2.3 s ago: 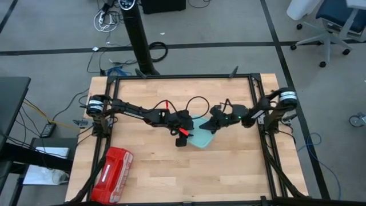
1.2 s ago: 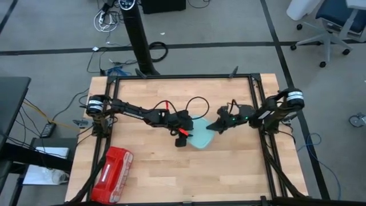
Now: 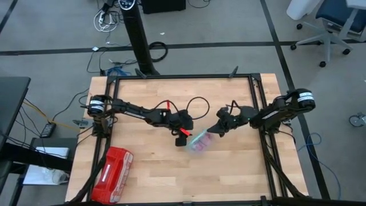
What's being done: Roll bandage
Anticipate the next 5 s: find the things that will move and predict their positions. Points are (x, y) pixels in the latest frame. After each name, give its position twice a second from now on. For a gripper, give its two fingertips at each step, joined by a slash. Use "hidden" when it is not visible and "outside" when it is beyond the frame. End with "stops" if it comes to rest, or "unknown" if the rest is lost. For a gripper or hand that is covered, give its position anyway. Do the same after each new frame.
plastic container with teal lid: (200, 141) (202, 144) (202, 144) (203, 144) (202, 142) (200, 137) (199, 131) (199, 125) (199, 125) (197, 110) (198, 108)
robot's left gripper: (192, 128)/(192, 135) (194, 127)/(194, 134) (192, 128)/(192, 134) (193, 130)/(192, 136) (194, 135)/(193, 142) (197, 131)/(196, 138) (201, 127)/(200, 135) (203, 127)/(202, 134) (202, 121)/(202, 128) (198, 110)/(198, 117) (197, 107)/(197, 113)
robot's right gripper: (208, 131)/(208, 131) (220, 131)/(220, 131) (222, 158)/(222, 158) (212, 158)/(212, 158) (207, 151)/(207, 151) (206, 138)/(206, 138) (212, 134)/(212, 134) (214, 131)/(214, 131) (211, 118)/(211, 118) (209, 107)/(209, 108) (213, 96)/(213, 96)

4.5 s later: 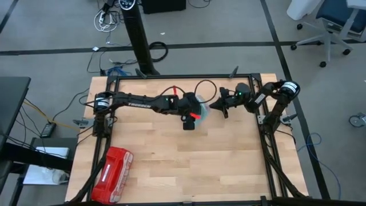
plastic container with teal lid: (197, 110) (198, 108) (199, 107) (200, 107) (202, 108) stops
robot's left gripper: (198, 110)/(198, 117) (197, 107)/(197, 113) (198, 102)/(198, 108) (194, 95)/(194, 101) (193, 100)/(194, 105) stops
robot's right gripper: (209, 107)/(209, 108) (213, 96)/(213, 96) (208, 104)/(208, 105) (202, 106)/(202, 106) (199, 113)/(199, 113) (204, 113)/(204, 113) (203, 119)/(203, 119) (208, 110)/(208, 110) (209, 112)/(209, 112) (213, 109)/(213, 109) (203, 118)/(203, 118)

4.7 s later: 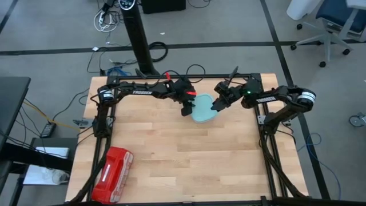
robot's left gripper: (194, 101)/(195, 106) (194, 101)/(195, 106) (198, 102)/(198, 108) (202, 115)/(201, 123) (198, 128)/(198, 135) (198, 135)/(199, 144) (186, 123)/(186, 132) (168, 125)/(168, 133) (155, 130)/(154, 137) (155, 126)/(155, 132) (155, 125)/(155, 131)
robot's right gripper: (212, 109)/(212, 109) (203, 117)/(203, 117) (215, 105)/(214, 105) (226, 106)/(226, 106) (229, 111)/(229, 111) (237, 110)/(237, 110) (208, 95)/(207, 94) (218, 110)/(218, 110) (226, 126)/(226, 125) (226, 133)/(226, 133) (226, 134)/(226, 134)

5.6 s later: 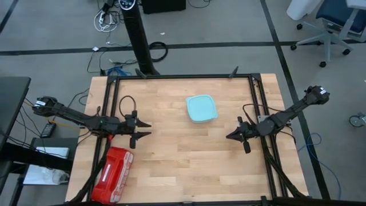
robot's left gripper: (152, 127)/(151, 134) (144, 119)/(143, 126) (139, 116)/(138, 123) (137, 110)/(136, 117) stops
robot's right gripper: (226, 137)/(226, 137) (228, 135)/(228, 134) (230, 123)/(230, 123) (230, 108)/(230, 107) stops

